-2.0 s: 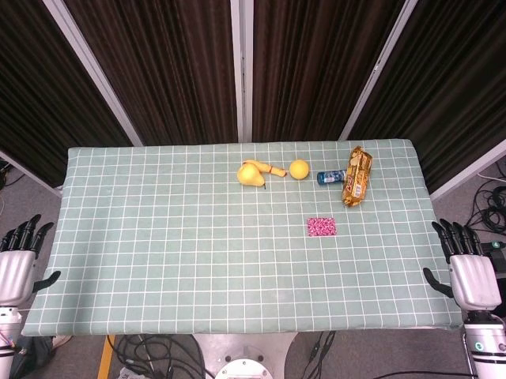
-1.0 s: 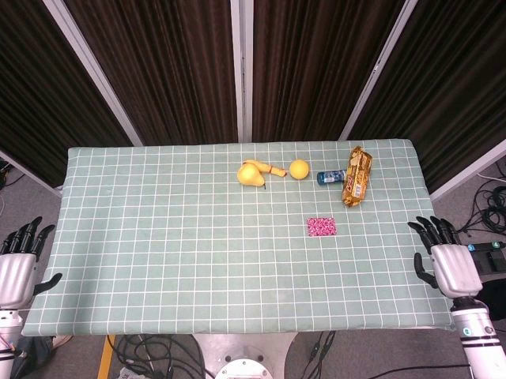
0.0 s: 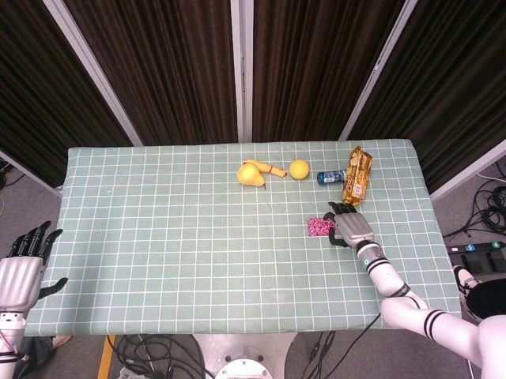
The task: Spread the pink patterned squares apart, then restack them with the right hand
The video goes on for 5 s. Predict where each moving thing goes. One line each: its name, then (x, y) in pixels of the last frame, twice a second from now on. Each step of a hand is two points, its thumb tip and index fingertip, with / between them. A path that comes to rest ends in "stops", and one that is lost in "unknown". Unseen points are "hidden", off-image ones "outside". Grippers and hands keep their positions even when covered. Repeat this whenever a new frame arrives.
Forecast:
pink patterned square: (322, 227) (322, 227) (328, 246) (328, 246) (328, 246) (328, 246) (327, 249) (324, 264) (324, 274) (327, 279) (327, 279)
pink patterned square: (322, 227) (322, 227) (326, 238) (326, 238) (326, 238) (326, 238) (327, 241) (327, 251) stops
right robot hand: (331, 229)/(324, 219) (329, 232)/(322, 223) (337, 253)/(330, 244) (337, 247)/(330, 238) (340, 262)/(331, 253) (334, 243)/(327, 235) (334, 248)/(327, 240) (332, 261)/(324, 253) (328, 270)/(319, 263) (333, 273)/(326, 262) (337, 260)/(332, 237)

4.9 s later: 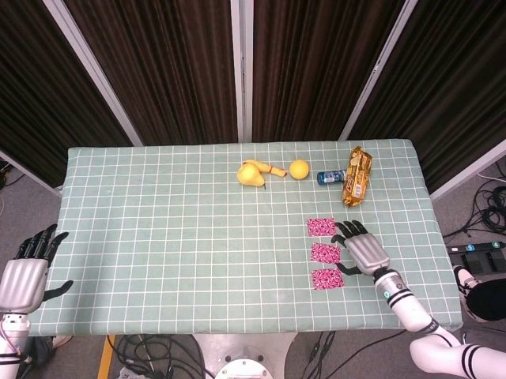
pink patterned square: (322, 227) (322, 227) (322, 227) (322, 226) (320, 227) (320, 227) (320, 227) (322, 228) (326, 241) (327, 263) (327, 276)
right robot hand: (337, 264)/(332, 242) (338, 243)/(330, 220) (325, 238)/(318, 216) (323, 236)/(316, 216) (323, 236)/(317, 216) (322, 236)/(316, 216) (320, 237)/(316, 216) (322, 238)/(319, 218) (327, 252)/(323, 230) (328, 275)/(324, 253) (327, 287)/(323, 265)

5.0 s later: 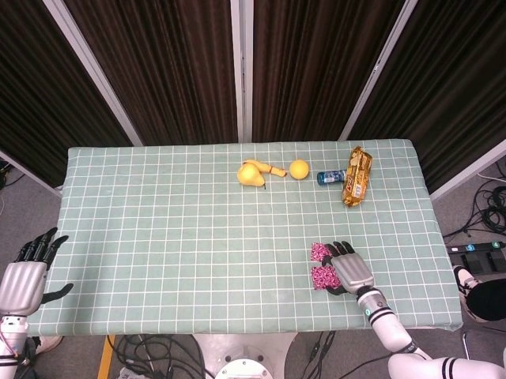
pink patterned square: (326, 253) (326, 253) (326, 253) (326, 253) (326, 253) (326, 253) (326, 251) (324, 263) (323, 280) stops
right robot hand: (327, 287)/(323, 265) (328, 289)/(324, 268) (326, 289)/(321, 266) (326, 275)/(322, 250) (325, 266)/(323, 240) (324, 265)/(323, 241) (325, 262)/(324, 241) (325, 273)/(321, 252) (327, 290)/(319, 269) (328, 290)/(321, 268) (339, 283)/(331, 255)

